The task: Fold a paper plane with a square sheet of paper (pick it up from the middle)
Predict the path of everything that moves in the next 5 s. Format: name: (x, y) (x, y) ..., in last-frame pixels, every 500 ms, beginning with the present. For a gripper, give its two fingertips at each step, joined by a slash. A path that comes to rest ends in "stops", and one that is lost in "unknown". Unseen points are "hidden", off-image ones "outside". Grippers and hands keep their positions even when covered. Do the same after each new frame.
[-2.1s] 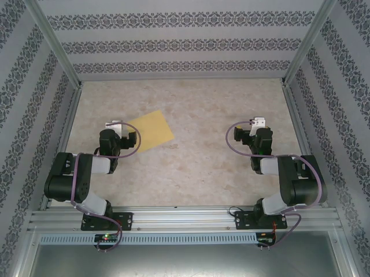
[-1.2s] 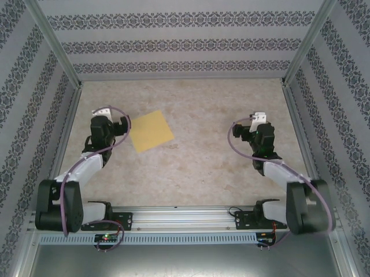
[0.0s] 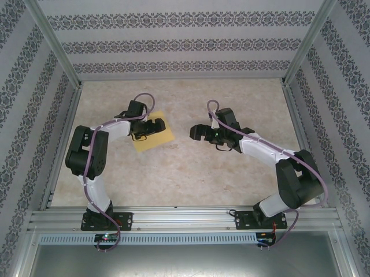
yellow square paper sheet: (150, 131) (161, 135) (172, 140) (180, 143) (184, 144) (188, 144) (189, 146) (190, 149) stops
robot's left gripper: (147, 134)/(163, 129) (170, 142)/(186, 141) (147, 140)/(165, 136) (126, 146)/(144, 140) (122, 148)/(140, 141) (133, 148)/(150, 142) (136, 148)/(154, 142) (136, 145)/(154, 139) stops
robot's right gripper: (192, 134)/(207, 137) (204, 135)/(220, 141) (185, 132)/(196, 135) (172, 146)/(183, 148) (186, 151)/(197, 152) (180, 136)/(196, 134) (186, 137)/(199, 140) (182, 136)/(202, 136) (182, 144)/(201, 140) (184, 151)/(202, 146) (182, 144)/(201, 140)

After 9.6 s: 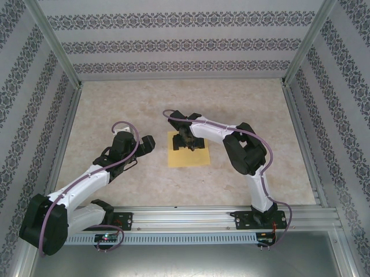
robot's left gripper: (133, 146)/(151, 140) (131, 149)/(149, 143) (131, 147)/(147, 138) (137, 145)/(149, 132) (128, 150)/(139, 132) (121, 156)/(131, 136) (121, 156)/(133, 138) (123, 157)/(135, 139) (123, 156)/(136, 139) (127, 155)/(140, 139) (126, 157)/(140, 142)
robot's right gripper: (180, 148)/(198, 147) (180, 148)/(198, 144) (178, 143)/(197, 143) (171, 141)/(189, 146) (167, 133)/(181, 141) (167, 136)/(181, 143) (174, 140)/(193, 140) (179, 148)/(198, 147) stops

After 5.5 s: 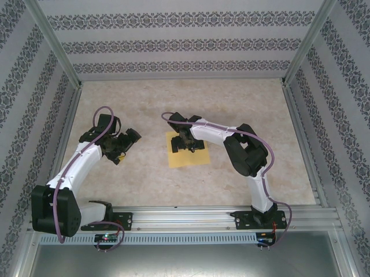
yellow square paper sheet: (188, 148) (187, 148) (187, 148) (187, 147) (182, 144) (177, 139) (178, 142) (181, 144) (183, 143) (185, 142) (182, 145)
robot's left gripper: (125, 156)/(139, 140) (125, 156)/(139, 141) (125, 156)/(139, 141) (126, 156)/(140, 141) (125, 158)/(139, 143) (128, 156)/(142, 142) (133, 155)/(147, 142) (134, 151)/(147, 137) (129, 150)/(141, 135) (137, 149)/(152, 136) (148, 143)/(162, 132)
robot's right gripper: (179, 150)/(197, 148) (179, 149)/(196, 147) (180, 149)/(194, 147) (182, 148)/(192, 147) (179, 148)/(186, 148) (176, 134)/(181, 138) (179, 142)/(183, 146) (182, 145)/(186, 148) (187, 140)/(191, 144) (188, 140)/(191, 144) (170, 143)/(175, 146)

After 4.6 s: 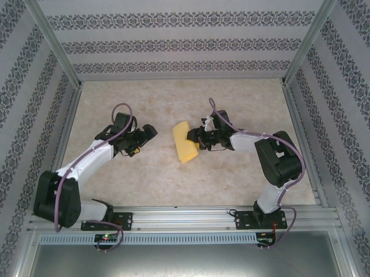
yellow square paper sheet: (185, 142) (181, 145) (177, 149) (174, 151) stops
robot's left gripper: (140, 147)/(155, 135) (149, 146)/(163, 135) (153, 144)/(166, 134) (160, 148)/(171, 140) (162, 146)/(171, 139) (160, 146)/(169, 139) (156, 148)/(166, 141) (156, 148)/(166, 141) (156, 148)/(166, 141) (156, 148)/(164, 143) (166, 146)/(166, 146)
robot's right gripper: (185, 139)/(189, 143) (172, 145)/(177, 148) (175, 149)/(181, 153) (176, 151)/(184, 156) (179, 152)/(189, 156) (180, 152)/(191, 155) (180, 154)/(193, 157) stops

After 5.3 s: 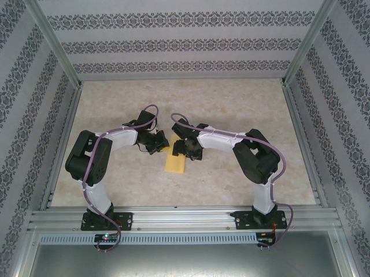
robot's right gripper: (179, 154)/(194, 157) (179, 154)/(194, 157) (177, 143)/(192, 148) (175, 151)/(175, 152) (176, 153)/(176, 154) (182, 161)/(182, 161) (181, 159)/(181, 160) (181, 169)/(181, 169) (181, 171)/(181, 171) (180, 159)/(180, 159) (183, 160)/(183, 160)

